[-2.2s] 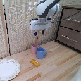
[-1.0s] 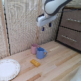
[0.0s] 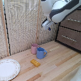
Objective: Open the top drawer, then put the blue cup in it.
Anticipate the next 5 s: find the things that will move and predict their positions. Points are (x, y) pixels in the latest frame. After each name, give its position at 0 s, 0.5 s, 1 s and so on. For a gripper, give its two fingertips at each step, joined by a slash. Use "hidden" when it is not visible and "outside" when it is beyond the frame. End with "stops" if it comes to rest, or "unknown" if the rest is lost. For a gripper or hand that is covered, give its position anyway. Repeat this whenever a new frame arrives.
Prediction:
brown fabric top drawer: (72, 20) (72, 20) (72, 20) (72, 20) (72, 20) (72, 20) (72, 20) (72, 20) (72, 20) (72, 20) (71, 21)
gripper: (55, 24)/(50, 29) (58, 21)/(53, 27) (63, 20)/(58, 27) (67, 18)/(63, 26) (70, 18)/(66, 26) (71, 19)/(68, 26) (75, 17)/(72, 24) (75, 19)/(73, 26) (75, 20)/(74, 25) (74, 20)/(74, 21) (71, 21)/(70, 22)

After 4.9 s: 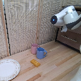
brown fabric top drawer: (71, 21) (70, 22) (68, 23) (68, 23) stops
gripper: (71, 21)/(71, 22) (68, 22)/(68, 23) (65, 24)/(65, 25) (63, 24)/(62, 26) (61, 20)/(60, 26) (56, 21)/(54, 29) (56, 26)/(53, 33) (57, 29)/(53, 35) (56, 33)/(52, 39) (52, 37)/(47, 42) (50, 40)/(44, 44)

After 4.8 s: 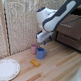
blue cup: (41, 53) (41, 53) (41, 53) (41, 53) (41, 53) (41, 53) (41, 53) (42, 47) (44, 41) (45, 34) (48, 25)
gripper: (50, 39)/(45, 43) (48, 41)/(43, 45) (46, 44)/(41, 48) (46, 48)/(41, 51) (46, 50)/(41, 53) (44, 51)/(42, 52) (43, 51)/(43, 51) (43, 46)/(42, 46) (45, 40)/(44, 40) (48, 33)/(48, 33) (52, 25)/(52, 25)

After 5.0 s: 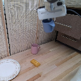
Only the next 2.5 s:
blue cup: (48, 25) (50, 16) (52, 6) (57, 5) (63, 3) (66, 2)
gripper: (52, 25)/(52, 25) (55, 16)/(54, 16) (56, 6)/(56, 6) outside outside (72, 1)/(72, 1)

